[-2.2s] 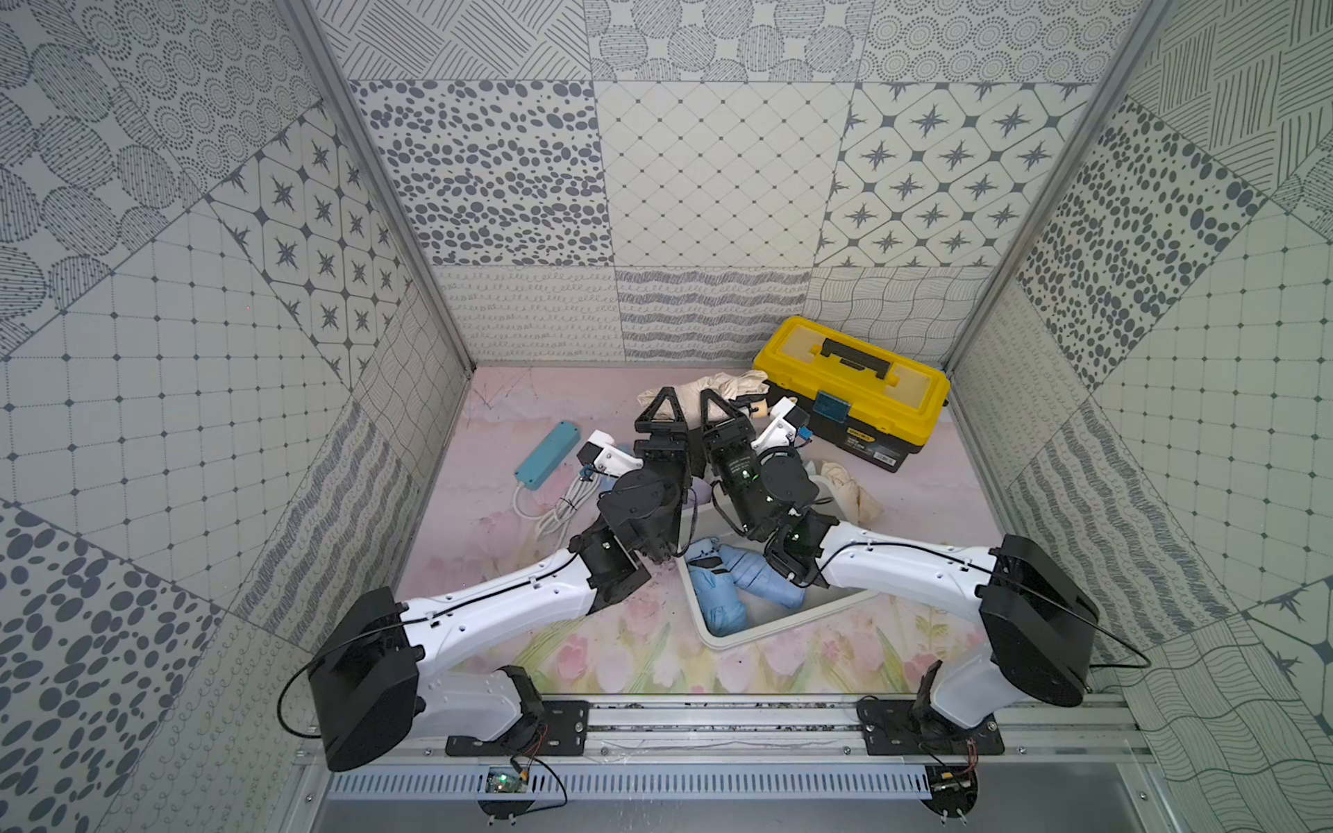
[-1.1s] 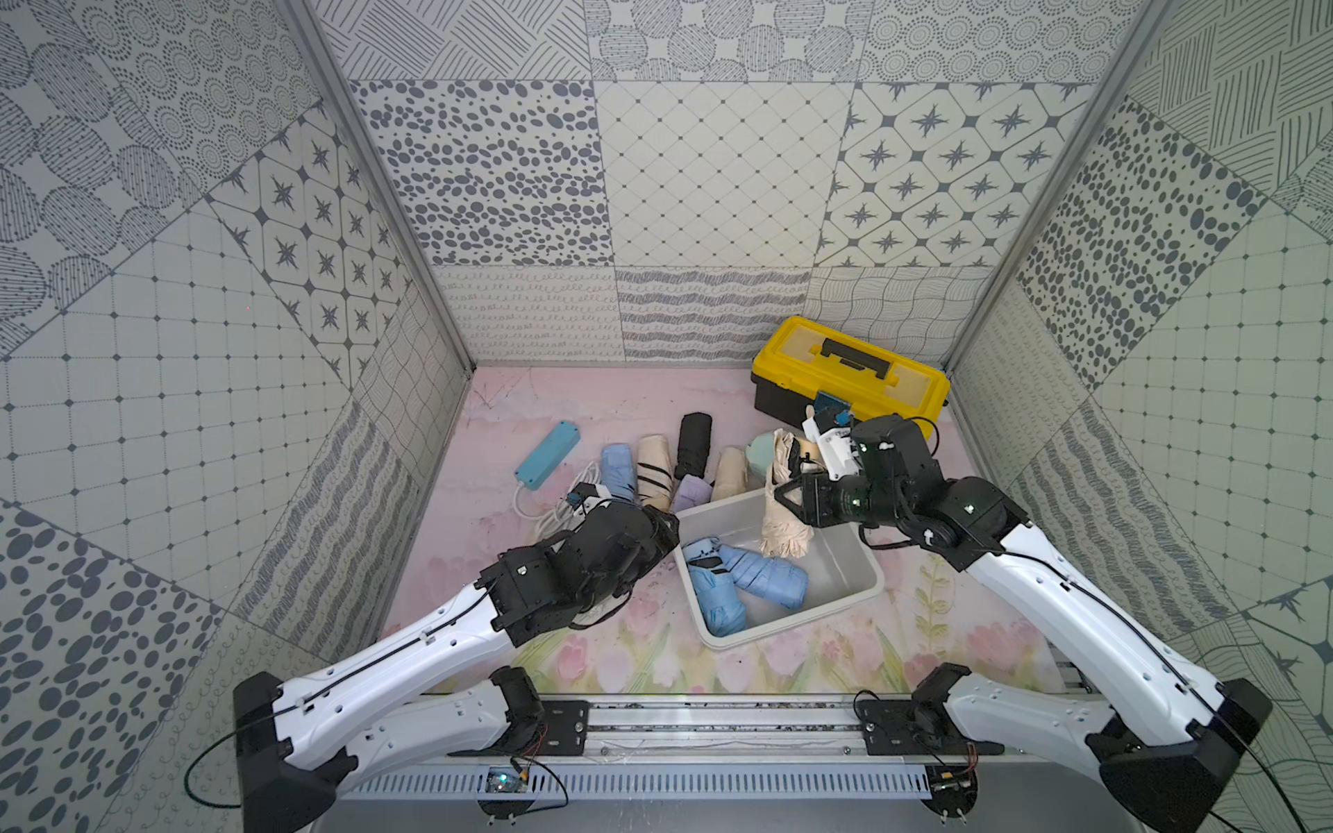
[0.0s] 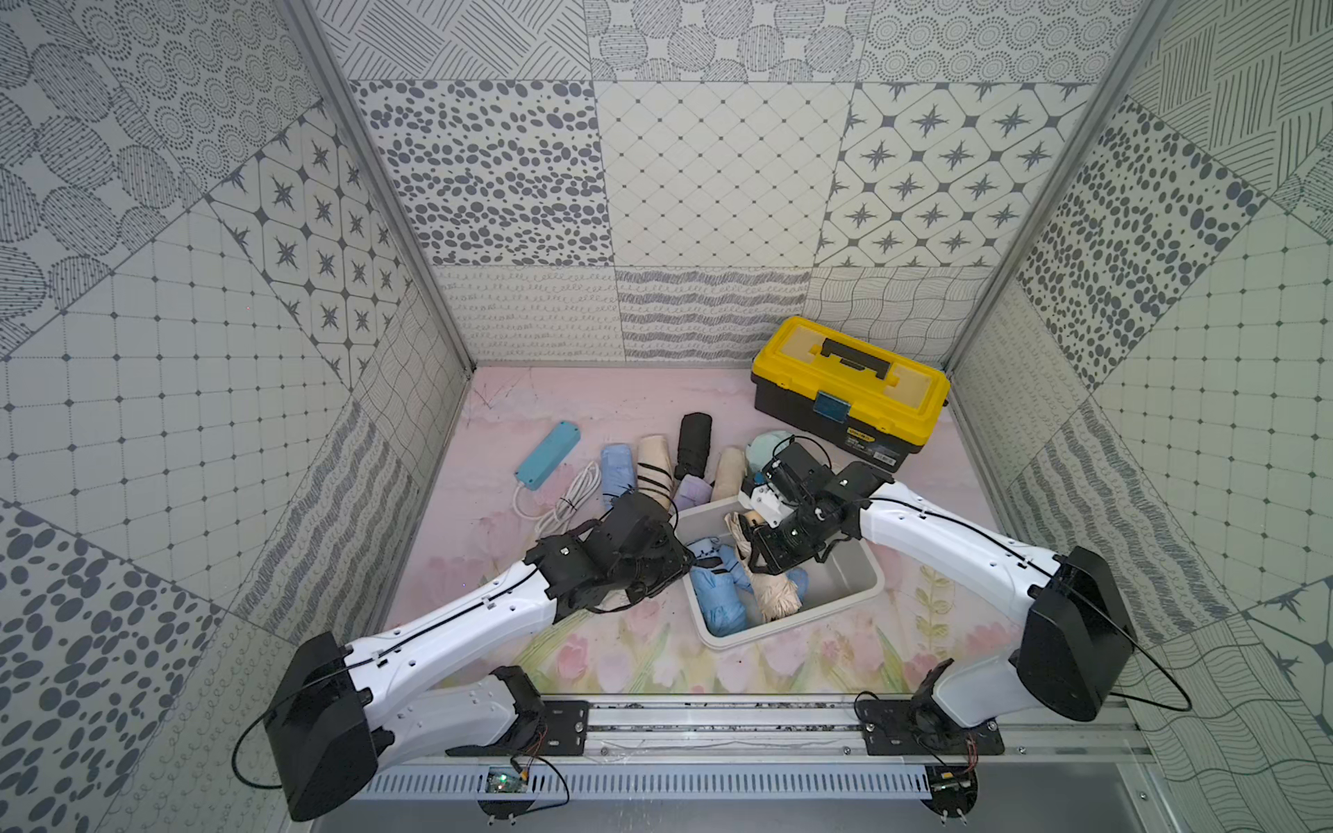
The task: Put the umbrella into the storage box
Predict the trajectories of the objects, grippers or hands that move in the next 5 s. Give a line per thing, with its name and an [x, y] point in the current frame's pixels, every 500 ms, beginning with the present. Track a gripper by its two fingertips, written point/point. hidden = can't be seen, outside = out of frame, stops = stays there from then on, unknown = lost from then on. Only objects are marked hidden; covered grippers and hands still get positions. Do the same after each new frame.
robot's left gripper: [681, 562]/[694, 552] [679, 564]/[699, 549] [655, 528]/[687, 508] [613, 491]/[653, 475] [600, 483]/[643, 472] [605, 474]/[640, 467] stops
robot's right gripper: [750, 570]/[766, 563] [730, 578]/[763, 565] [766, 531]/[806, 516] [775, 523]/[814, 514] stops

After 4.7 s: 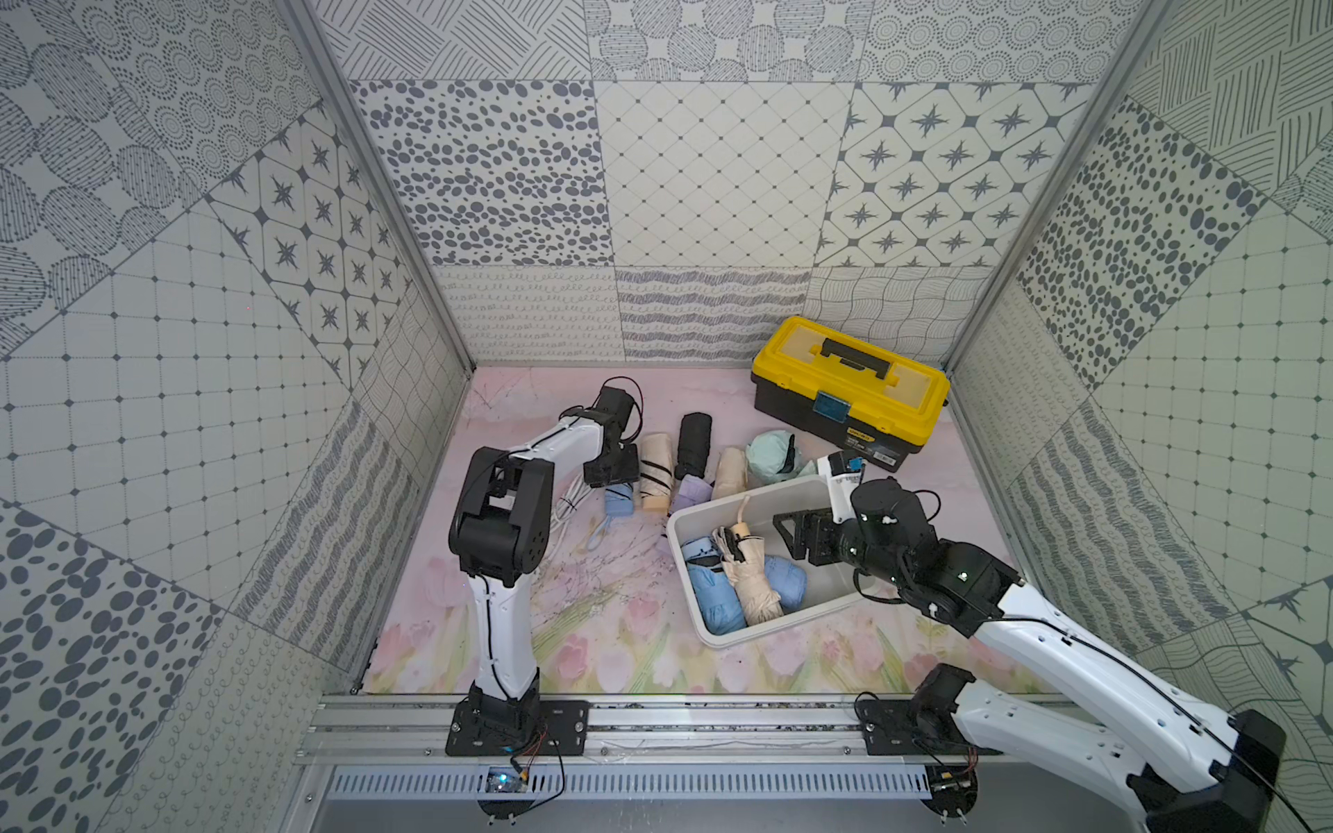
light blue folded umbrella: [617, 479] [619, 475] [623, 460] [639, 452] [682, 465] [704, 479] [716, 481] [734, 463] [752, 432] [754, 403] [757, 401]
robot's left gripper: [610, 476]/[631, 473] [609, 470]/[630, 466] [611, 455]/[632, 451] [630, 444]/[651, 449] [676, 461]/[693, 480] [701, 471]/[713, 495] [704, 465]/[719, 500] [683, 429]/[724, 472] [677, 449]/[701, 432] [719, 417]/[718, 398] [737, 395]/[734, 388]
robot's right gripper: [774, 519]/[811, 515] [774, 518]/[810, 515] [773, 518]/[809, 515] [758, 498]/[794, 492] [718, 466]/[752, 461] [703, 471]/[733, 468] [703, 473]/[718, 471] [751, 468]/[764, 473] [759, 419]/[767, 428] [763, 393]/[766, 403] [772, 394]/[773, 405]

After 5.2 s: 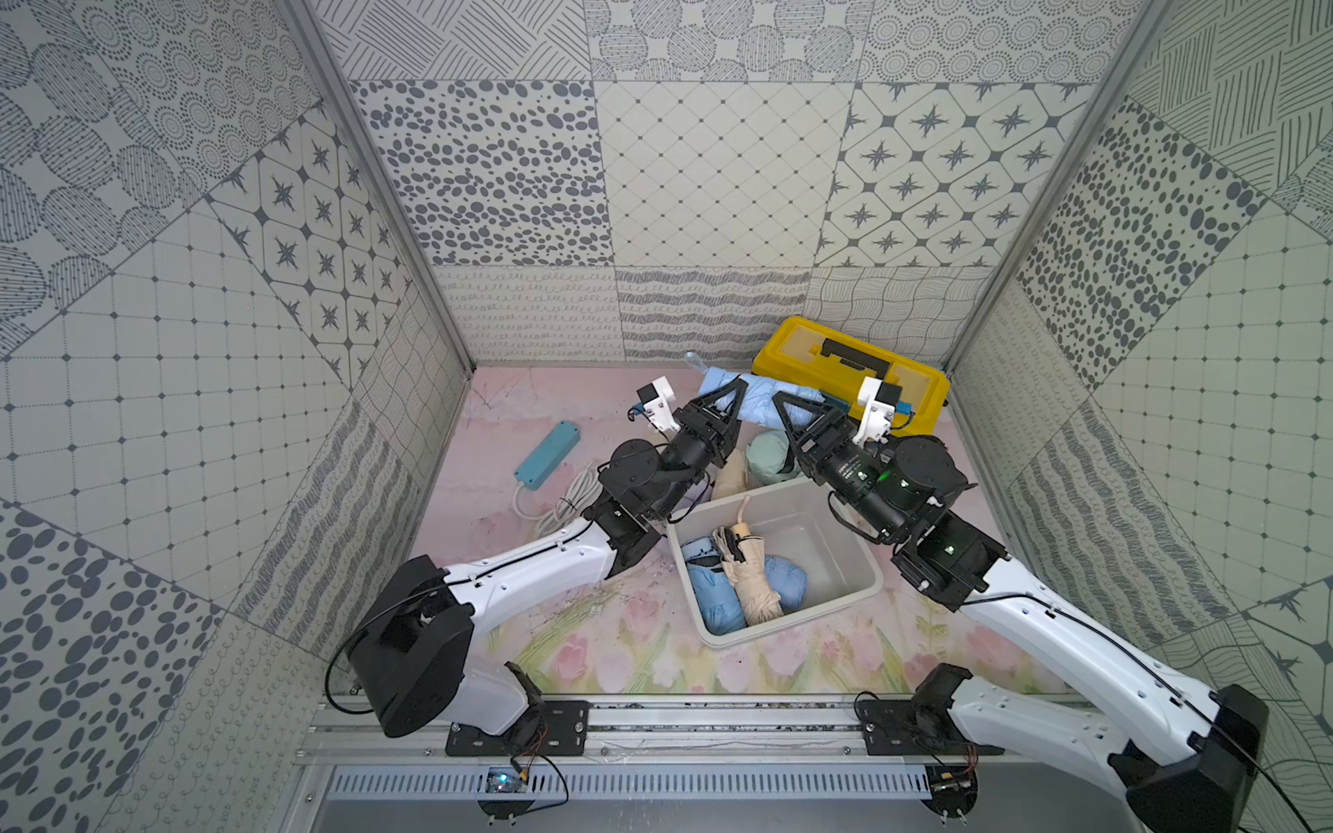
light blue folded umbrella: [758, 400] [756, 427] [758, 460] [769, 491] [772, 495] [799, 508] [814, 536] [792, 552] [779, 559] stops
robot's left gripper: [738, 394]/[736, 387] [735, 412]/[738, 407] [748, 443]/[753, 443] [766, 471]/[769, 474] [764, 471]/[772, 480] [729, 481]/[747, 488] [687, 529]/[714, 521] [682, 547]/[706, 537] [688, 543]/[715, 530] [653, 562]/[690, 545] [676, 563]/[692, 556]
robot's right gripper: [776, 395]/[782, 416] [799, 444]/[831, 451] [770, 500]/[797, 491] [763, 501]/[778, 495] [760, 500]/[766, 499] [796, 513]/[806, 512] [797, 545]/[811, 541] [780, 565]/[793, 560] [765, 568]/[782, 563] [774, 531]/[815, 523] [786, 519]/[827, 514]

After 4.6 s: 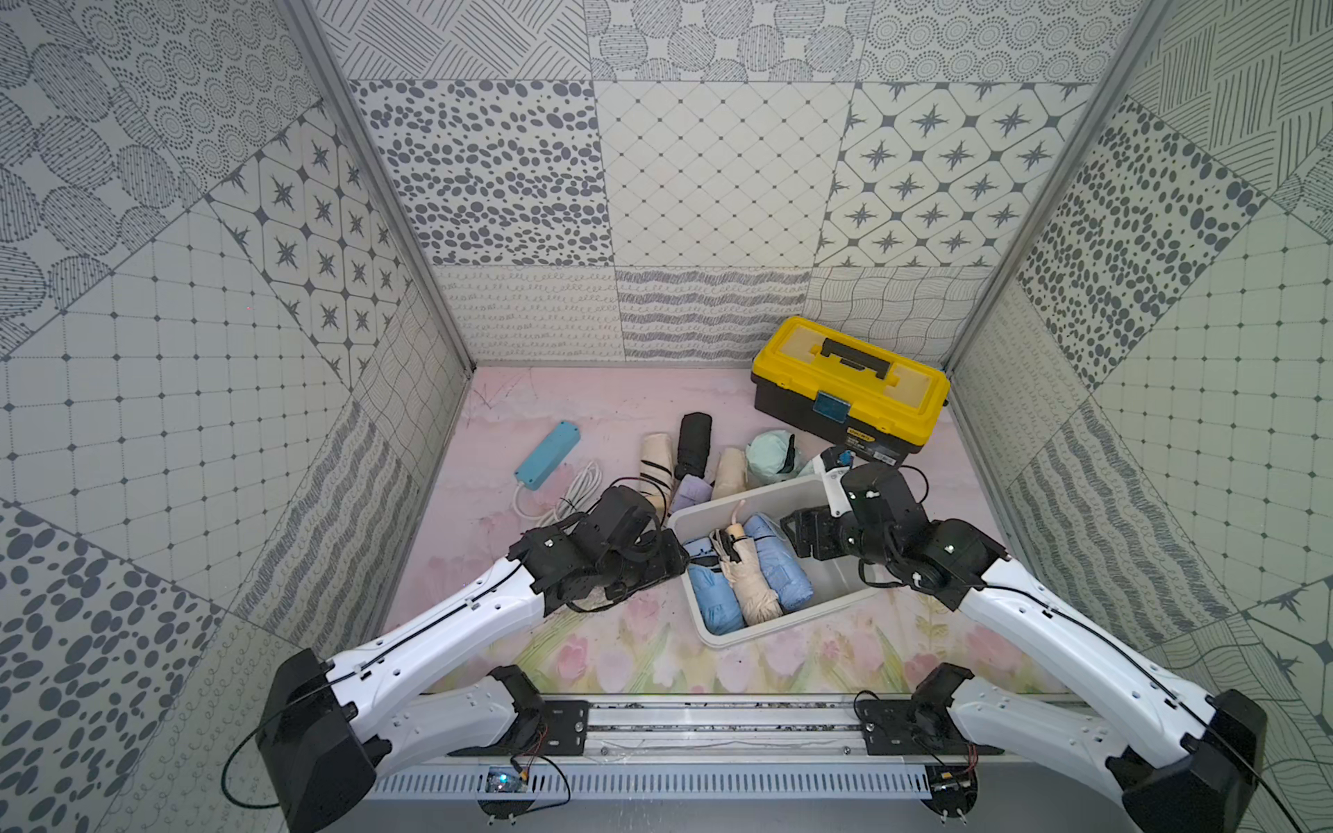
beige folded umbrella: [746, 573] [746, 573] [706, 583] [685, 587] stops
light blue folded umbrella: [775, 560] [775, 560] [744, 575] [723, 577] stops
cream loosely folded umbrella: hidden hidden [837, 506] [837, 506] [837, 506] [837, 506] [848, 508] [850, 483] [785, 483] [762, 487] [738, 490]
white plastic storage box: [775, 562] [775, 562] [733, 571] [710, 573] stops
sky blue umbrella with black strap: [714, 589] [714, 589] [669, 596] [648, 598] stops
robot's left gripper: [652, 570]/[689, 553] [681, 559]/[693, 555] [640, 565]/[647, 561] [600, 577]/[633, 564] [592, 568]/[630, 550] [595, 534]/[633, 519] [605, 510]/[642, 496] [642, 481]/[677, 467] [686, 462]/[718, 437] [710, 501]/[740, 465] [729, 513]/[744, 485]
robot's right gripper: [781, 524]/[822, 517] [788, 517]/[828, 513] [798, 503]/[837, 504] [816, 514]/[861, 521] [817, 511]/[860, 521] [818, 519]/[851, 526] [836, 521]/[859, 528] [835, 502]/[858, 501] [789, 512]/[804, 491] [763, 524]/[768, 496] [743, 515]/[746, 487]

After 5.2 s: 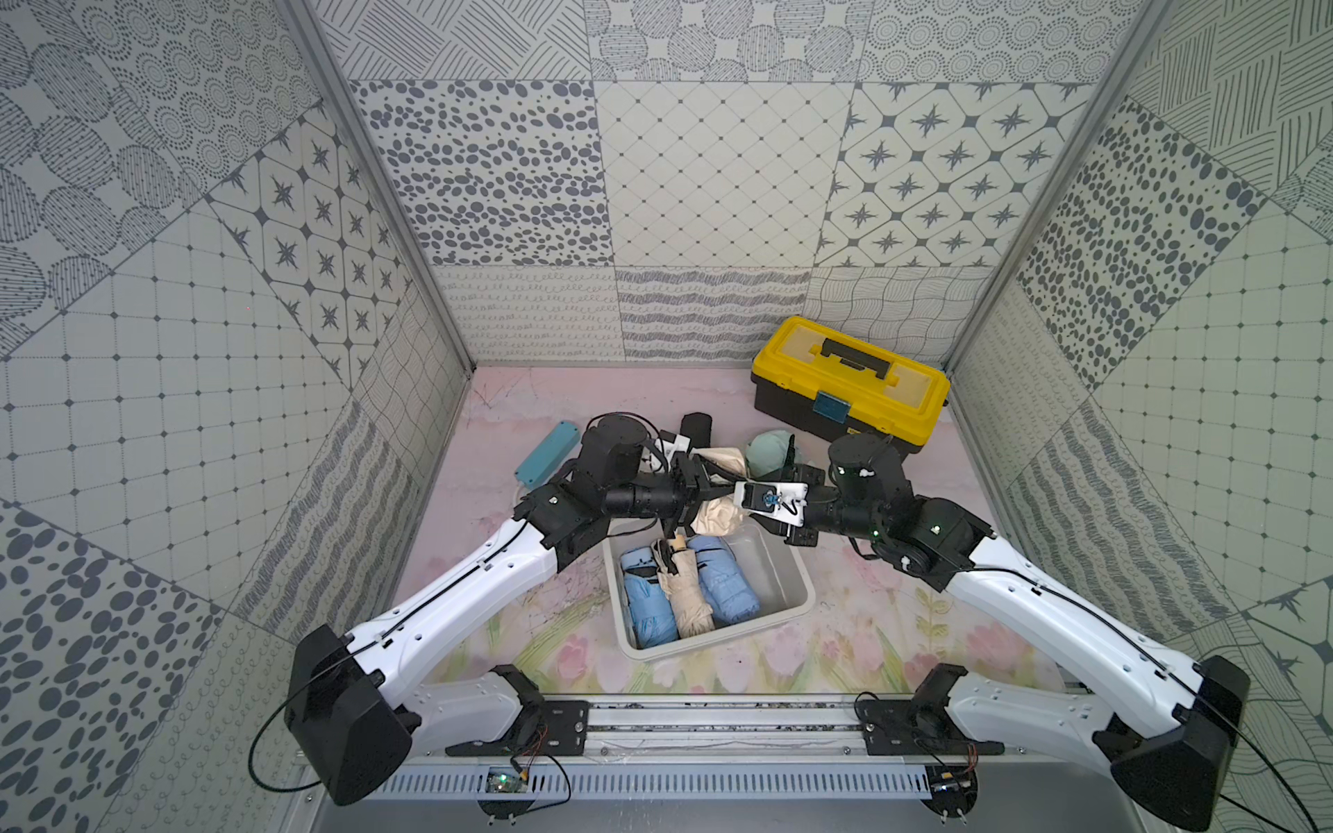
cream loosely folded umbrella: [727, 491] [737, 481] [744, 465] [745, 451] [747, 452] [764, 484] [771, 549] [774, 569] [768, 573] stops
robot's left gripper: [734, 505]/[744, 485] [735, 494]/[741, 479] [742, 468]/[746, 459] [747, 462]/[751, 458] [741, 461]/[748, 456] [695, 488]/[709, 484] [634, 540]/[662, 519] [607, 583]/[637, 563] [613, 596]/[636, 582] stops
robot's right gripper: [742, 513]/[745, 485] [764, 513]/[793, 463] [775, 485]/[796, 505] [765, 438]/[769, 464] [760, 433]/[761, 445] [777, 457]/[789, 466] [754, 521]/[774, 516] [748, 545]/[767, 536] [743, 559]/[762, 551] [743, 549]/[774, 538] [746, 516]/[780, 512]

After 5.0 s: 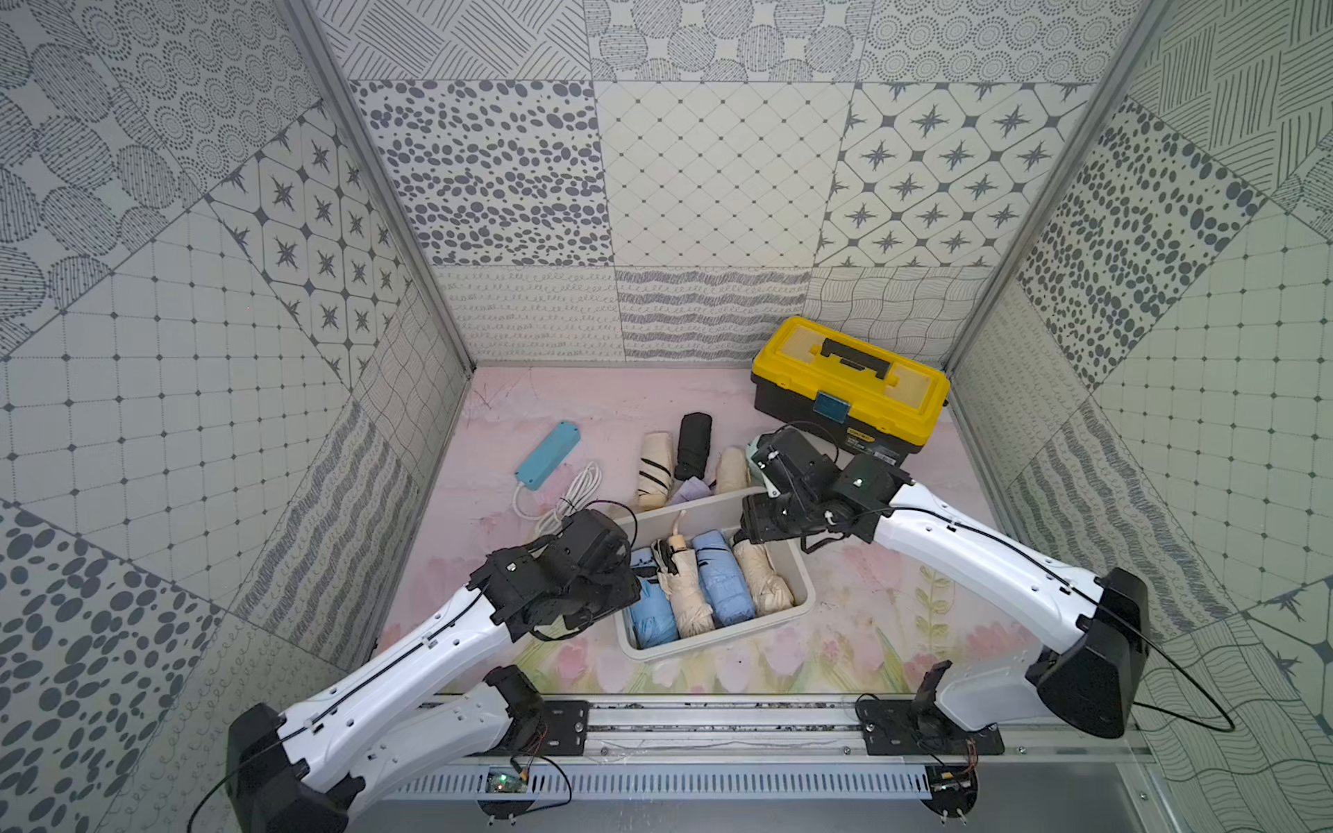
mint green folded umbrella: [785, 471] [785, 471] [787, 471] [788, 472] [795, 469] [820, 455] [810, 467] [743, 521] [711, 548] stops
robot's left gripper: [614, 595]/[641, 580] [614, 583]/[621, 580] [602, 584]/[609, 581] [606, 583]/[613, 580] [615, 575]/[621, 573] [628, 571]/[635, 569] [630, 561]/[674, 545] [645, 531]/[675, 501] [689, 534]/[701, 499] [707, 541]/[714, 518] [715, 530]/[719, 517]
robot's right gripper: [743, 524]/[777, 518] [787, 478]/[828, 480] [770, 489]/[808, 475] [771, 493]/[802, 478] [782, 494]/[802, 485] [815, 477]/[839, 468] [807, 509]/[828, 487] [759, 547]/[762, 512] [730, 562]/[725, 527] [723, 555]/[719, 520] [723, 556]/[721, 492]

